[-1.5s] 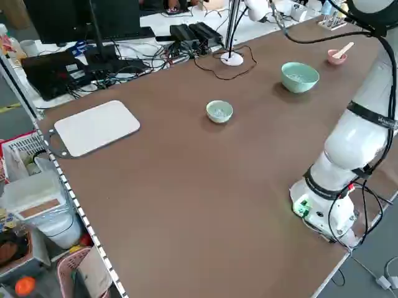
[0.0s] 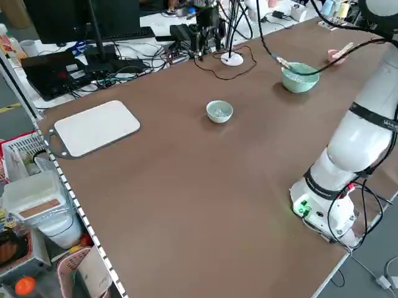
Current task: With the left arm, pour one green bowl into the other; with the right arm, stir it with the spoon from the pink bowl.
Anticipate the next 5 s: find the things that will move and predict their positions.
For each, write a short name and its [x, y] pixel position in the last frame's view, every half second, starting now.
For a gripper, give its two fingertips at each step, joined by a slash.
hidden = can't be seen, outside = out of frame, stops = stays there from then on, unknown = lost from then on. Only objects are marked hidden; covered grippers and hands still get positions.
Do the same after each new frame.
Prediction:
small green bowl: [220, 112] [220, 112] [220, 112] [220, 112] [219, 109] [218, 106] [223, 97] [249, 66] [265, 59] [279, 58] [288, 58]
left gripper: [200, 58]/[216, 50] [201, 78]/[216, 71] [201, 99]/[215, 91] [202, 119]/[214, 112] [204, 115]/[213, 110] [206, 111]/[211, 107] [212, 101]/[215, 99] [239, 70]/[241, 68] [258, 61]/[260, 59] [276, 59]/[278, 57] [288, 57]/[289, 55]
right gripper: outside outside outside outside outside outside [352, 35]/[362, 38] [352, 41]/[361, 45] [352, 42]/[359, 46] [351, 43]/[356, 45] [351, 43]/[354, 45]

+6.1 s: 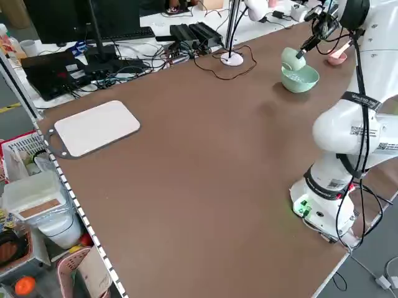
small green bowl: [293, 59] [294, 56] [296, 54] [297, 52] [295, 54] [293, 57] [295, 51] [295, 49] [296, 47] [291, 47] [283, 48]
wooden spoon: [342, 50] [342, 50] [342, 50] [343, 47] [345, 35] [347, 21] [346, 14] [344, 14] [341, 14] [337, 17] [332, 21]
left gripper: [298, 58]/[298, 55] [300, 58]/[300, 55] [303, 58]/[302, 55] [304, 58]/[303, 56] [302, 61]/[301, 59] [299, 64]/[299, 62] [300, 59]/[300, 57] [301, 58]/[300, 56] [301, 57]/[300, 54] [297, 57]/[296, 54] [290, 57]/[289, 55]
right gripper: [349, 42]/[353, 44] [349, 41]/[353, 44] [349, 41]/[353, 44] [350, 37]/[353, 39] [353, 23]/[357, 25] [356, 7]/[360, 8] [354, 1]/[358, 2] outside outside outside outside

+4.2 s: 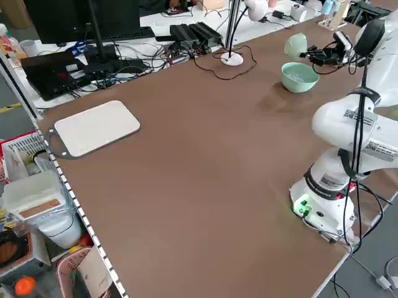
small green bowl: [296, 47] [288, 48] [280, 49] [265, 54] [249, 59] [237, 66] [228, 72] [219, 79] [214, 94] [214, 101] [216, 106]
wooden spoon: [340, 14] [335, 18] [330, 22] [326, 30] [322, 38] [319, 45] [316, 51] [314, 57] [310, 63] [309, 66] [309, 70]
left gripper: [301, 57]/[300, 54] [294, 57]/[293, 55] [287, 58]/[286, 55] [271, 61]/[271, 58] [253, 64]/[254, 61] [241, 70]/[242, 67] [233, 78]/[233, 74] [224, 85]/[224, 82] [220, 101]/[219, 98] [221, 111]/[218, 106] [223, 118]/[218, 111]
right gripper: outside outside [335, 8]/[339, 10] [333, 14]/[337, 16] [330, 21]/[334, 23] [328, 28]/[331, 30] [325, 34]/[329, 36] [323, 40]/[327, 42] [319, 46]/[322, 48] [317, 52]/[320, 54] [315, 57]/[319, 59]

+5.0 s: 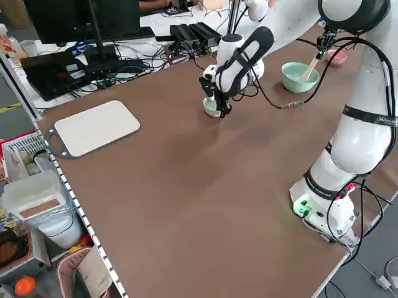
wooden spoon: [309, 70] [300, 65] [300, 66] [302, 67] [304, 67] [304, 63] [305, 59] [315, 44] [325, 30] [335, 19] [342, 23]
left gripper: [223, 118]/[218, 111] [222, 106]/[217, 105] [219, 89]/[214, 90] [215, 71]/[211, 72] [214, 52]/[209, 55] [218, 32]/[211, 38] [222, 12]/[212, 21] outside outside outside outside
right gripper: [315, 57]/[319, 59] [307, 51]/[311, 53] [307, 52]/[311, 54] [309, 55]/[312, 57] [310, 54]/[314, 56] [312, 48]/[316, 50] [313, 42]/[317, 43] [323, 28]/[326, 30] [332, 14]/[336, 16] [341, 4]/[345, 6] [348, 8]/[352, 10]

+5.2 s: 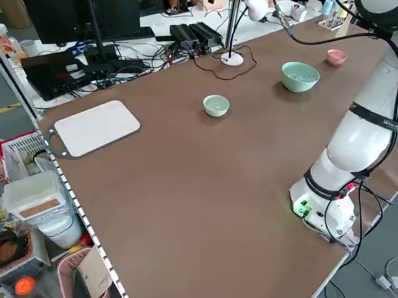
wooden spoon: [345, 24] [347, 27] [348, 30] [348, 34] [346, 38] [344, 42] [342, 45] [342, 46] stops
right gripper: [351, 9]/[354, 11] [353, 13]/[357, 15] [355, 17]/[359, 19] [356, 21]/[360, 23] [356, 25]/[360, 27] [355, 29]/[359, 31] [353, 33]/[356, 35] [353, 35]/[356, 38] stops

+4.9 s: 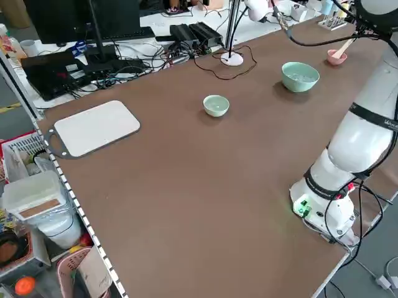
right gripper: [351, 38]/[355, 40] [350, 37]/[356, 40] [350, 37]/[357, 40] [350, 36]/[358, 39] [353, 30]/[362, 34] [356, 25]/[366, 29] [358, 22]/[368, 25] outside outside outside outside

